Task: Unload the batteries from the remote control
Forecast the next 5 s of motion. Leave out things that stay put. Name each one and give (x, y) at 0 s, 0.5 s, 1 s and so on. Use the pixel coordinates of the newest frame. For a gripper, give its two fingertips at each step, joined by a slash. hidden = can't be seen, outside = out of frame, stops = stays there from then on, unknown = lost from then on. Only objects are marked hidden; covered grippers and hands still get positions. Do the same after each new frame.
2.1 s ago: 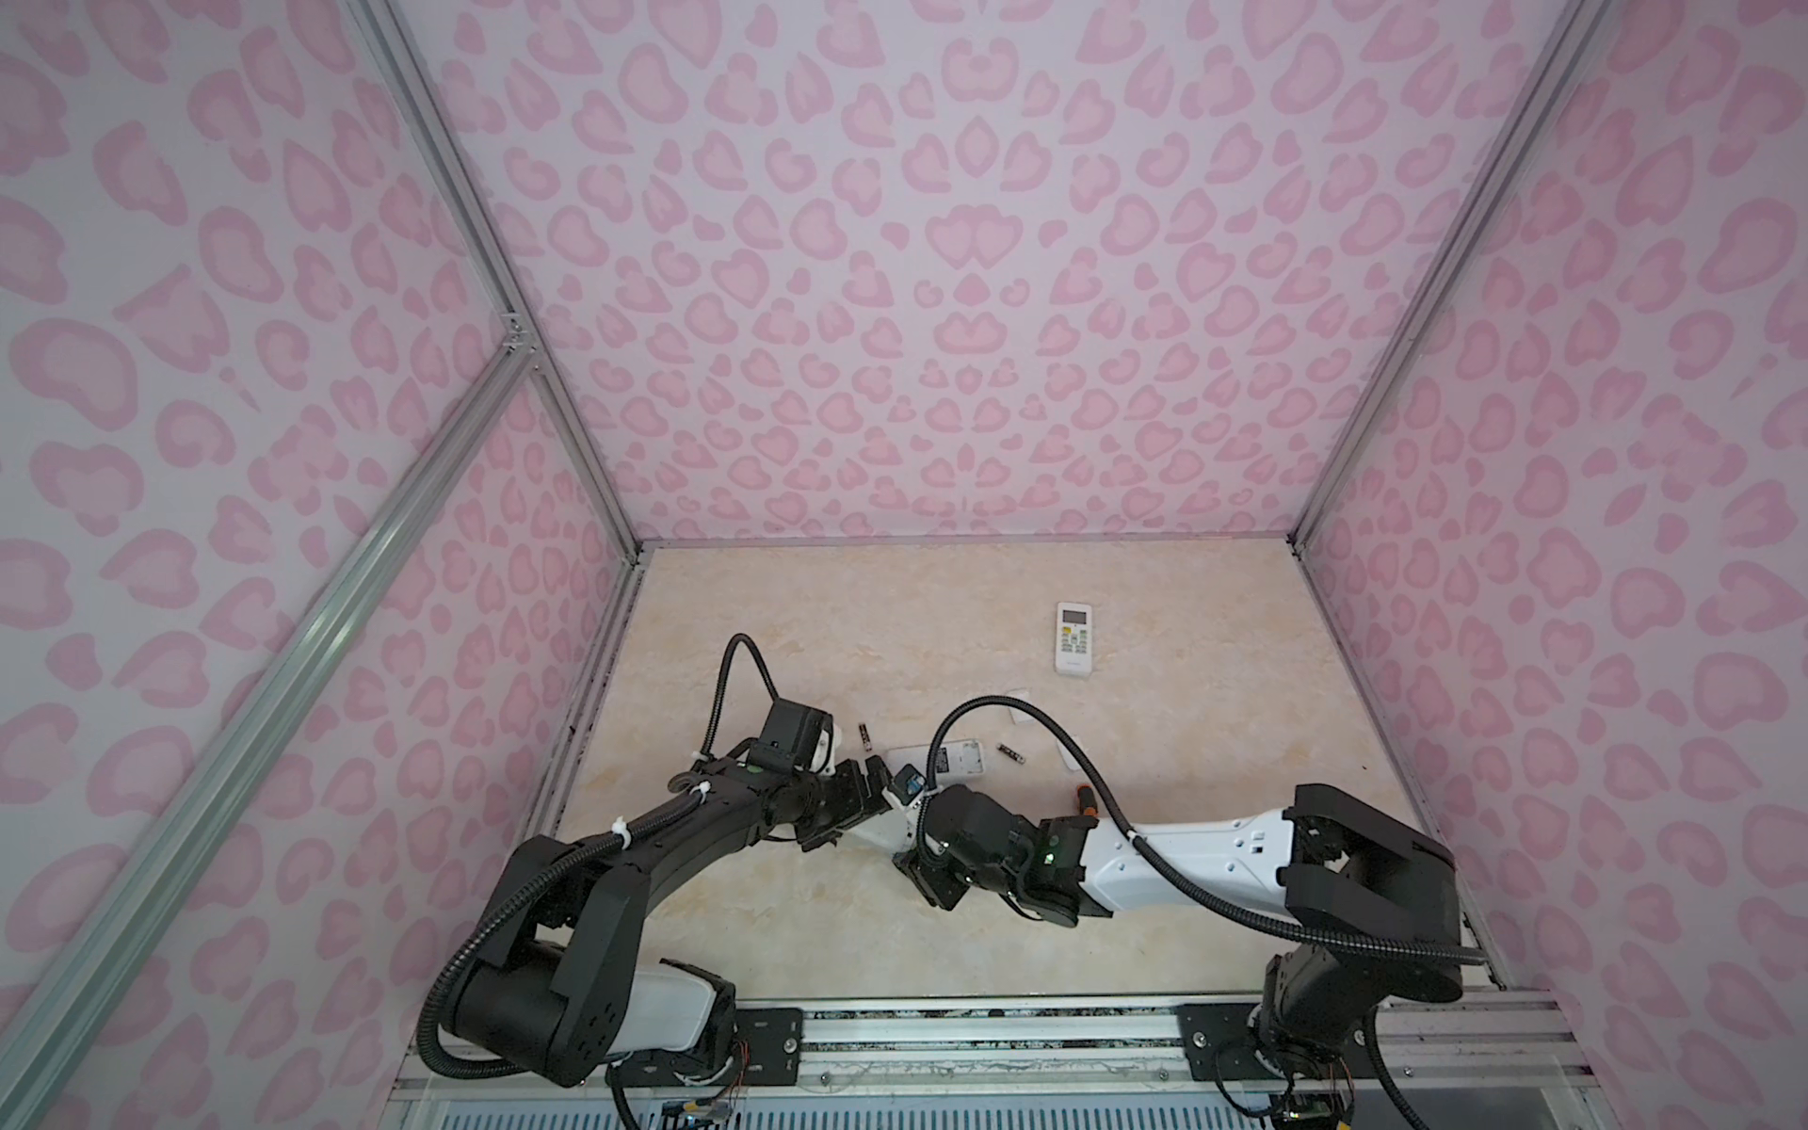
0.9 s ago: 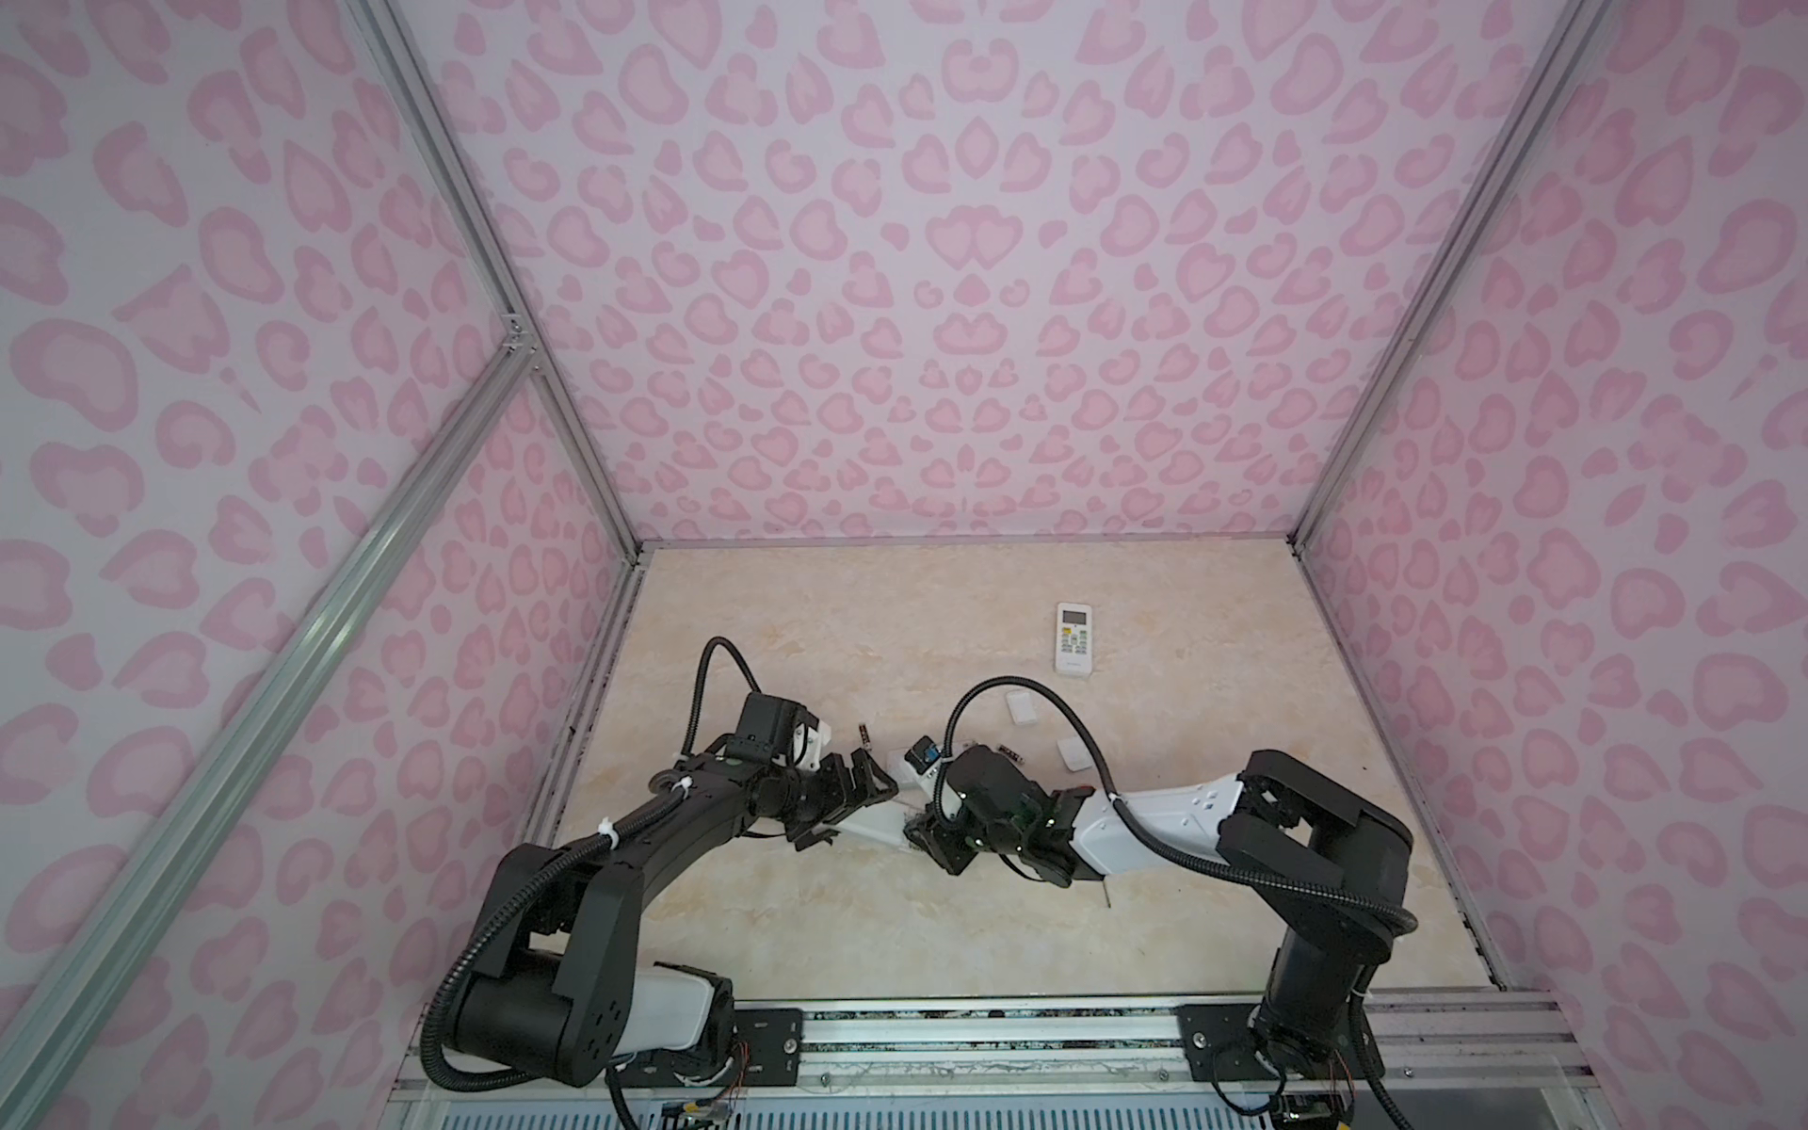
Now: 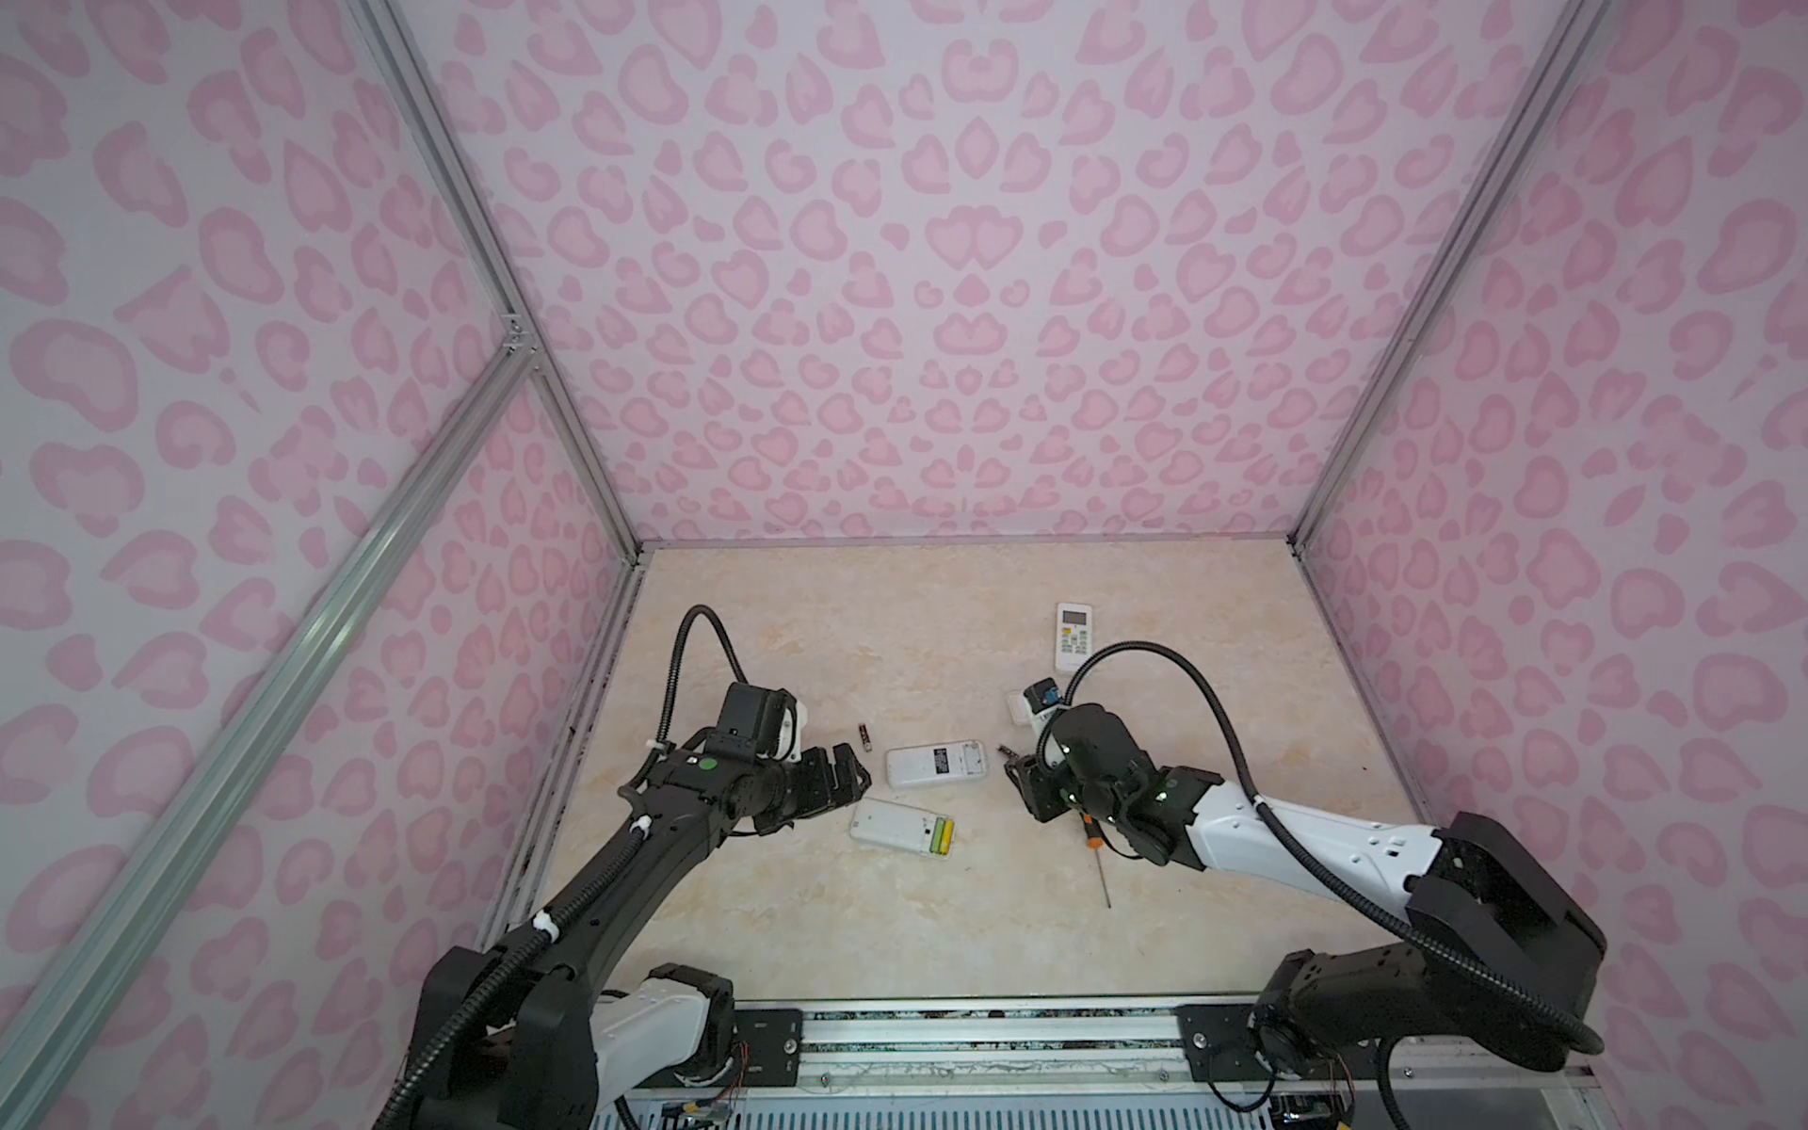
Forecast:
orange-handled screwdriver: (1093, 842) (1091, 844) (1095, 842) (1077, 787) (1054, 718) (1030, 702) (1006, 686) (1013, 693) stops
robot's left gripper: (809, 804)/(870, 781) (854, 789)/(917, 782) (863, 781)/(926, 779) (866, 746)/(926, 750) (998, 765)/(1055, 791) (1036, 772)/(1039, 773) (996, 749)/(997, 750) (1000, 758)/(1007, 765) (973, 732)/(1009, 758) (1002, 740)/(1011, 746) (991, 746)/(992, 748)
robot's right gripper: (1008, 770)/(1037, 756) (1080, 804)/(1112, 800) (1087, 810)/(1094, 810) (1064, 740)/(1075, 741) (1050, 681)/(1060, 684) (1049, 678)/(1060, 682) (1030, 666)/(1055, 657) (1013, 659)/(1016, 658) (1028, 653)/(1039, 655) (1014, 664)/(1023, 666) (993, 673)/(1001, 676)

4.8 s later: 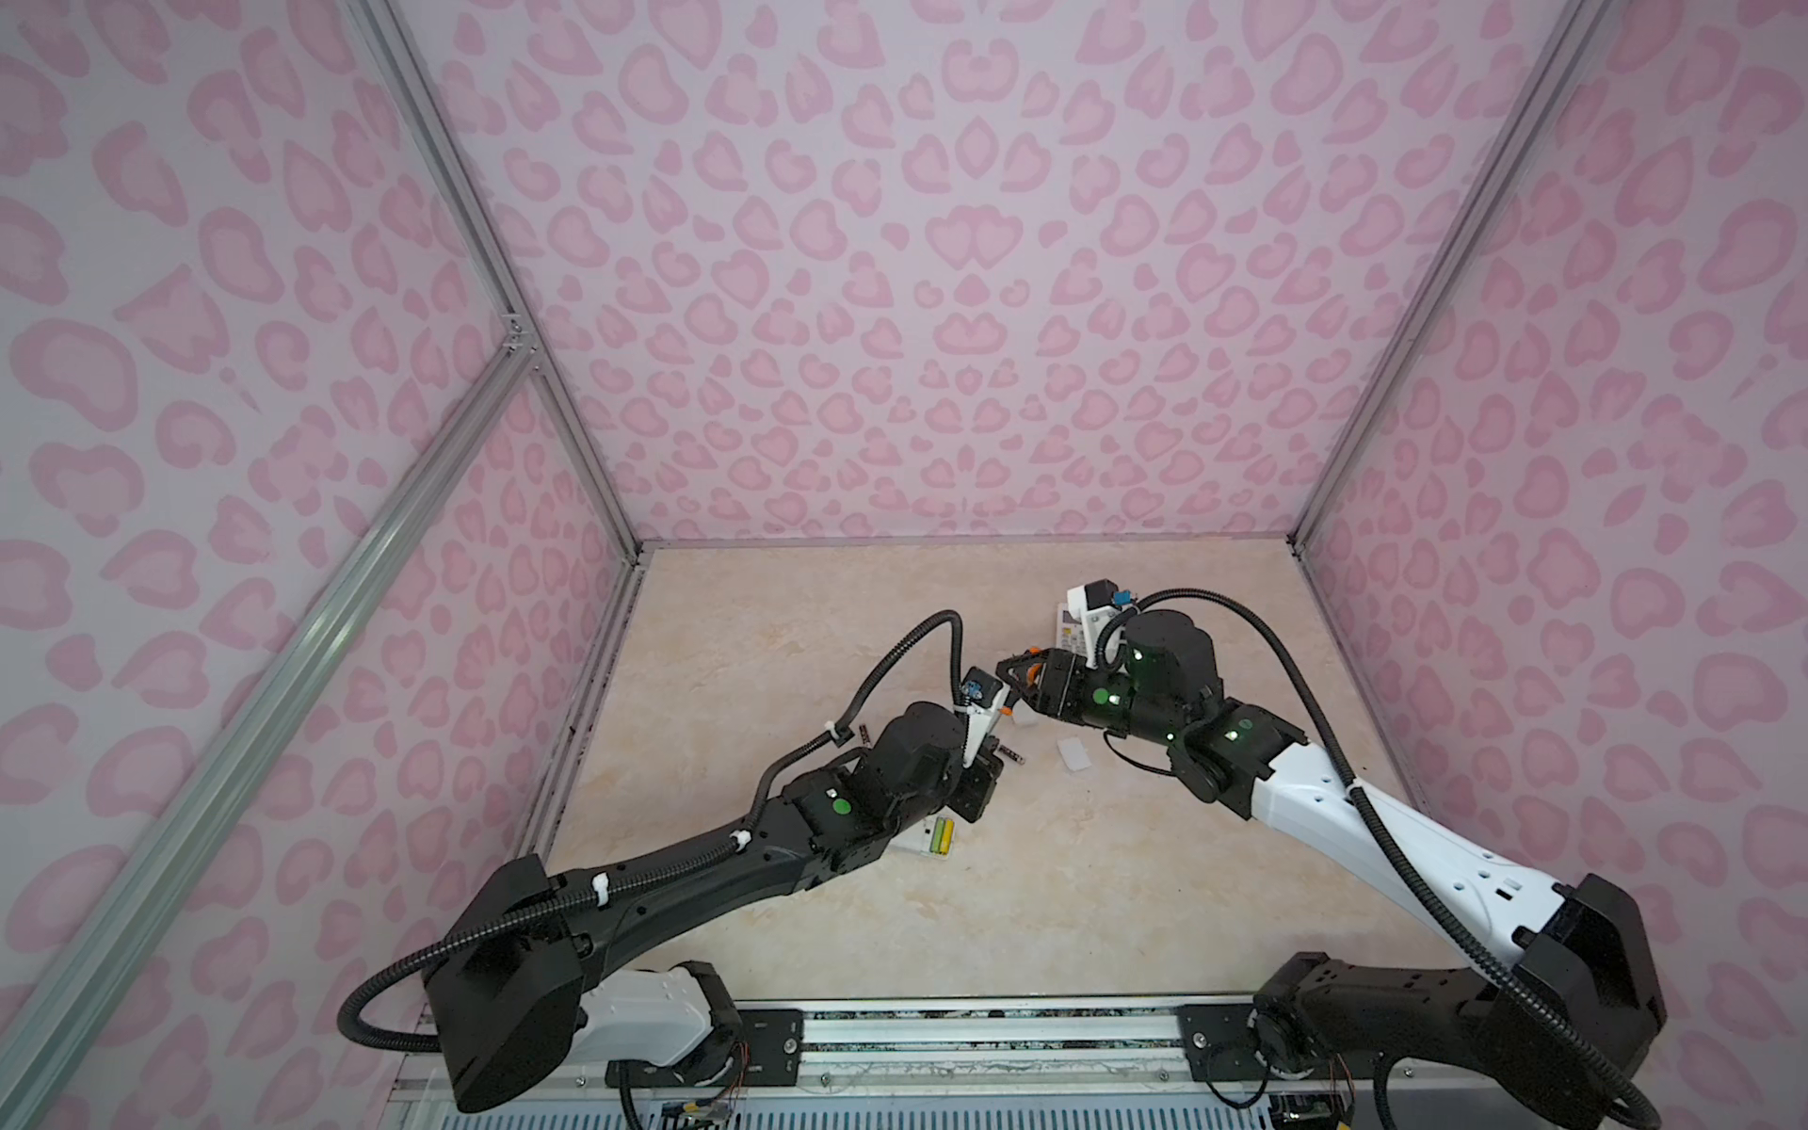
white remote with open battery compartment: (901, 828) (901, 828) (906, 818) (911, 809) (912, 805) stops
orange-handled screwdriver: (1020, 698) (1011, 701) (1002, 728) (993, 755) (989, 751) (975, 743) (966, 751) (964, 755) stops
robot's left gripper: (996, 741)/(997, 742) (963, 723)/(1000, 746) (867, 837)/(882, 835) (915, 843)/(920, 841) (908, 836)/(916, 832) (871, 813)/(881, 807) (864, 806)/(887, 794) (871, 815)/(895, 801) (873, 817)/(898, 803) (887, 820)/(909, 806) (903, 816)/(922, 802)
robot's right gripper: (998, 669)/(1018, 675) (994, 671)/(1002, 673) (962, 729)/(972, 727) (969, 741)/(980, 740) (973, 719)/(984, 717) (960, 714)/(972, 711) (950, 719)/(961, 715) (943, 728)/(954, 723) stops

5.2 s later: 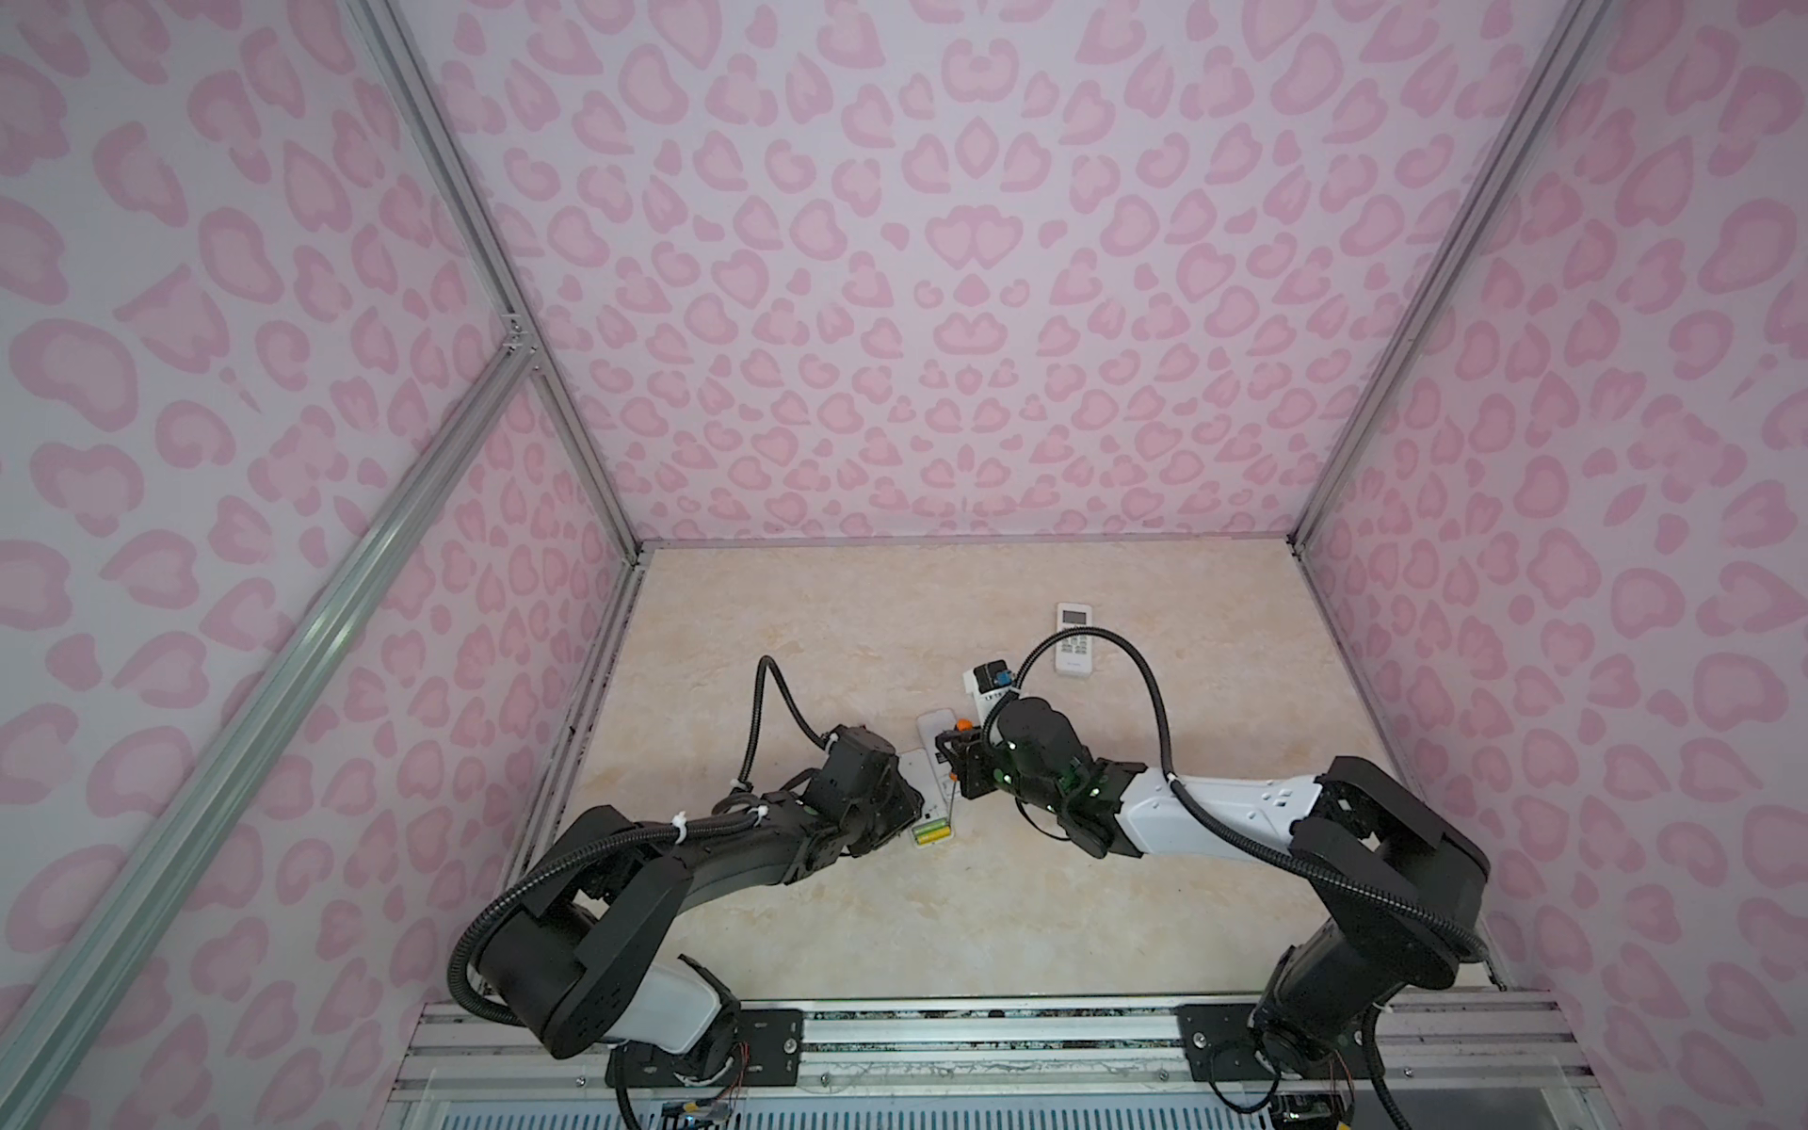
robot's left gripper: (904, 815)/(923, 802) (913, 820)/(928, 808) (902, 822)/(920, 810) (897, 800)/(917, 787) (915, 773)/(936, 761) (901, 760)/(922, 748) (884, 810)/(903, 800) (898, 851)/(917, 842) (929, 864)/(942, 859) stops
robot's right gripper: (938, 741)/(949, 738) (934, 740)/(945, 738) (948, 739)/(959, 735) (941, 748)/(952, 742) (940, 748)/(951, 742) (924, 749)/(933, 741) (913, 772)/(921, 762) (912, 772)/(918, 761) (912, 777)/(919, 766) (922, 760)/(930, 752) (924, 754)/(932, 748)

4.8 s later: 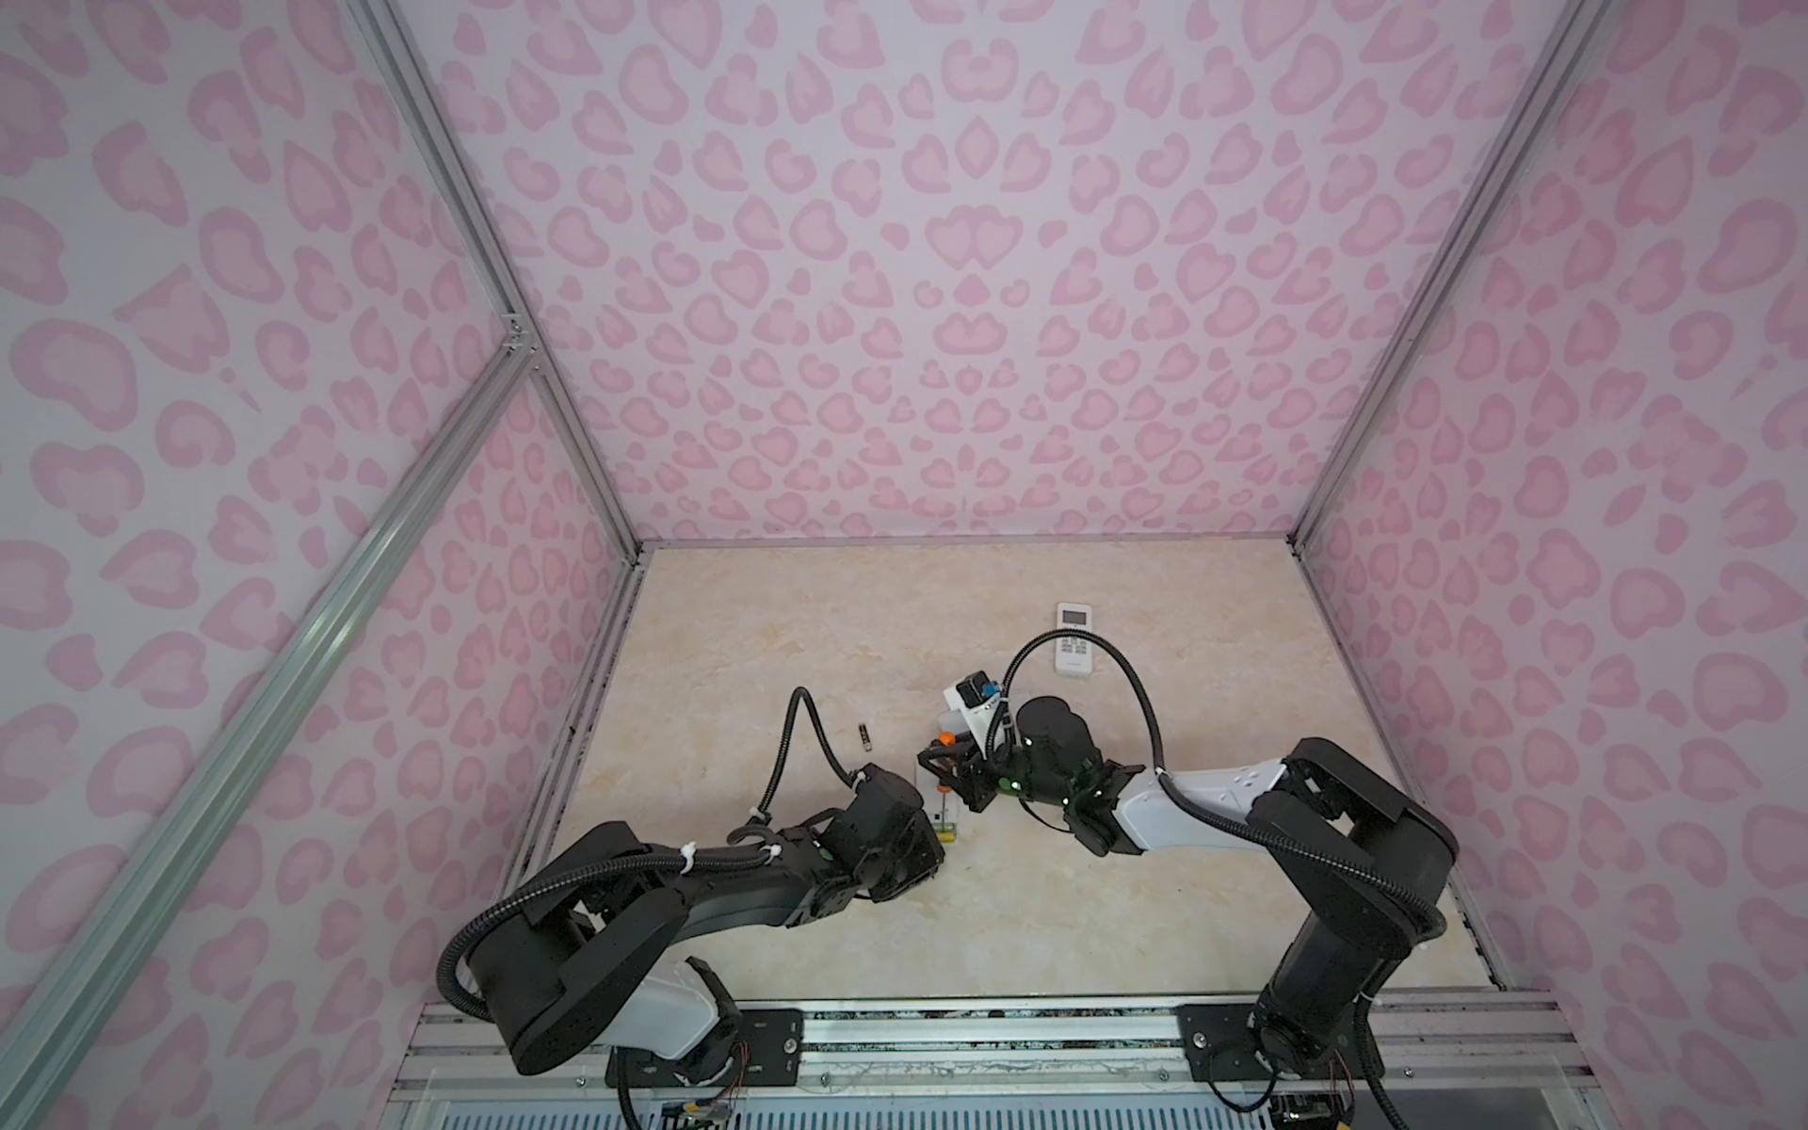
yellow battery: (938, 836) (938, 836) (939, 836) (941, 836) (966, 849) (1031, 880) (1057, 893) stops
robot's left gripper: (939, 854)/(943, 851) (937, 852)/(941, 849) (934, 851)/(938, 849) (934, 851)/(937, 849) (930, 851)/(933, 849) (929, 850)/(933, 847) (929, 831)/(936, 827) (906, 836)/(914, 832) stops
robot's right gripper: (922, 758)/(929, 751) (924, 753)/(932, 748) (925, 754)/(934, 748) (921, 759)/(931, 752) (916, 755)/(925, 750) (932, 744)/(942, 739) (960, 751)/(970, 746) (910, 744)/(920, 734) stops

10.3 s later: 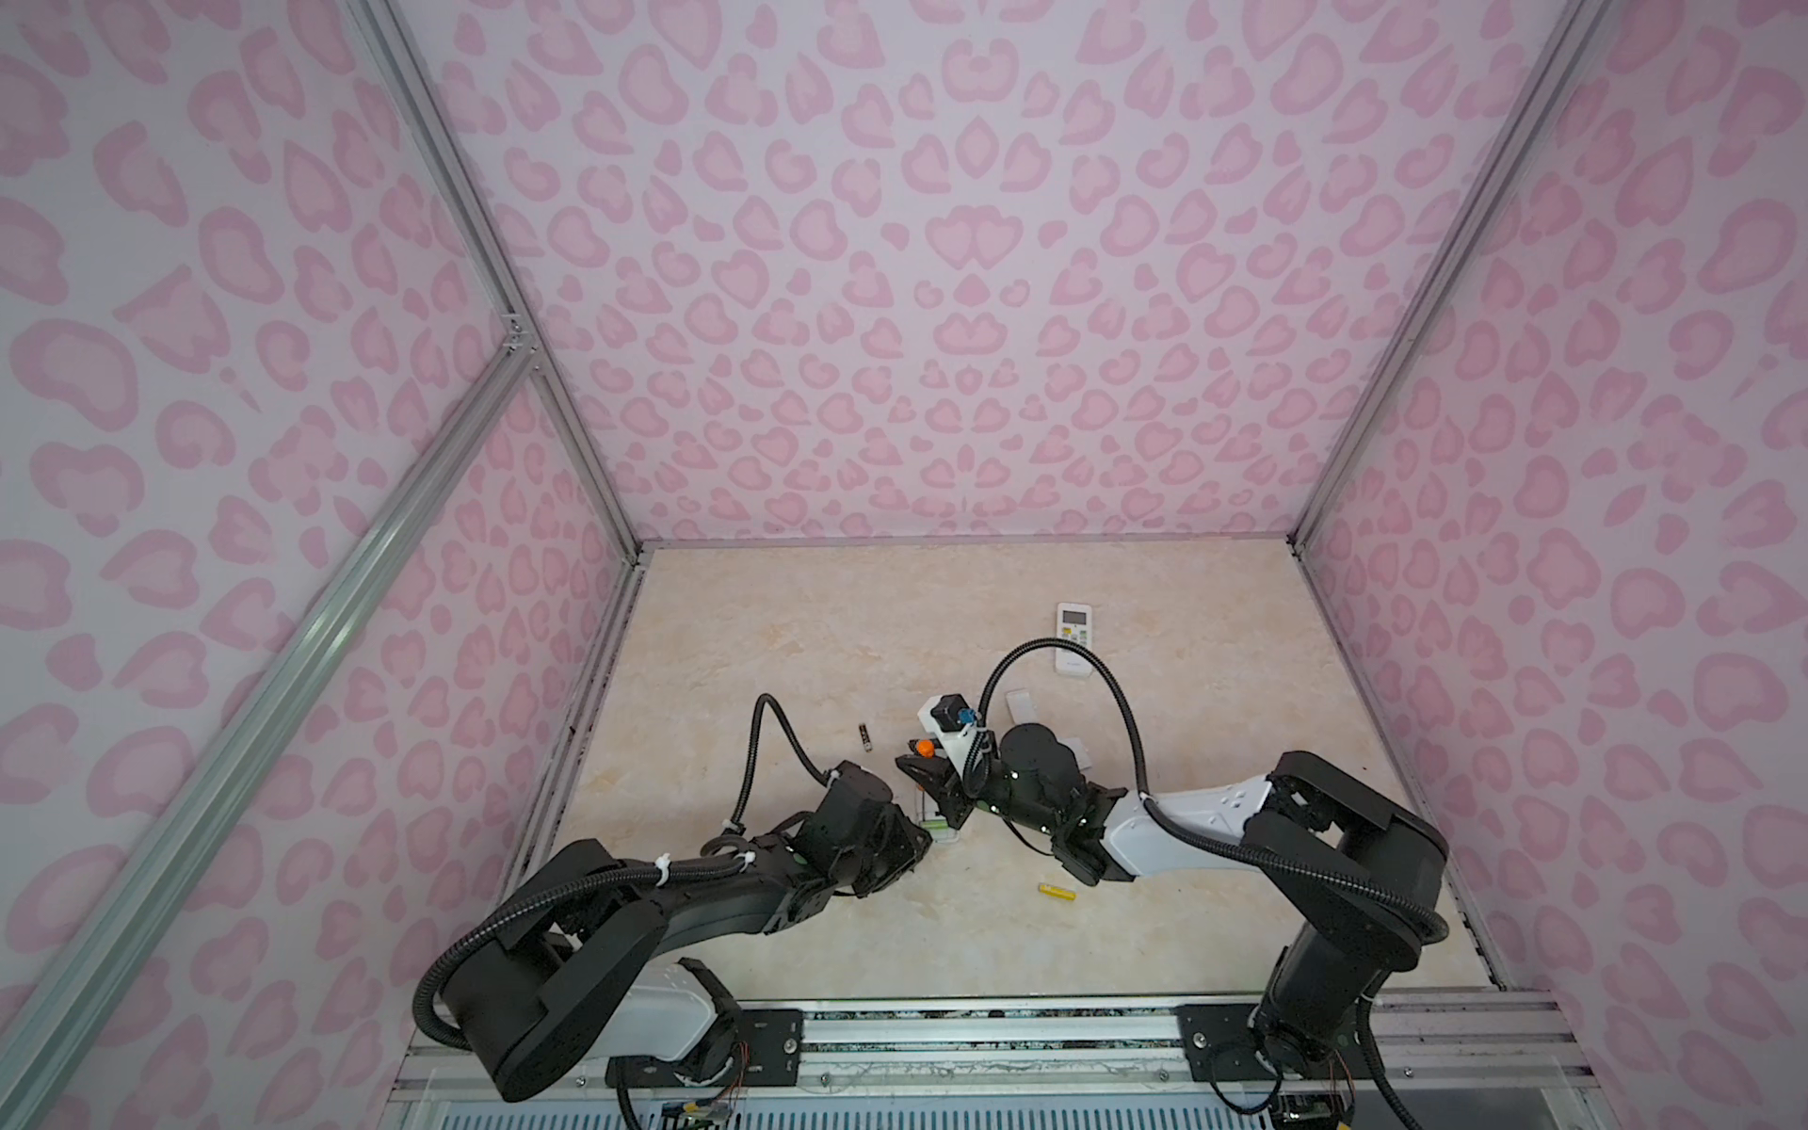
orange-handled screwdriver: (924, 783) (935, 783) (953, 783) (986, 776) (1019, 768) (1031, 762) (1028, 753) (1025, 745) (1025, 751) (1031, 773) (1040, 774)
robot's left gripper: (919, 847)/(930, 838) (916, 833)/(924, 826) (897, 800)/(907, 793) (916, 709)/(930, 703) (933, 728)/(946, 723) (915, 767)/(928, 762) (897, 806)/(911, 799) (917, 789)/(932, 782) (944, 794)/(959, 789) (947, 804)/(962, 799) (956, 805)/(968, 800)
robot's right gripper: (902, 759)/(910, 749) (915, 761)/(923, 751) (939, 764)/(948, 755) (959, 751)/(969, 742) (1006, 745)/(1017, 738) (1017, 740)/(1028, 735) (1015, 716)/(1027, 715) (1012, 715)/(1024, 716) (1019, 725)/(1031, 726) (1025, 743)/(1034, 746) (1047, 748)/(1055, 754)

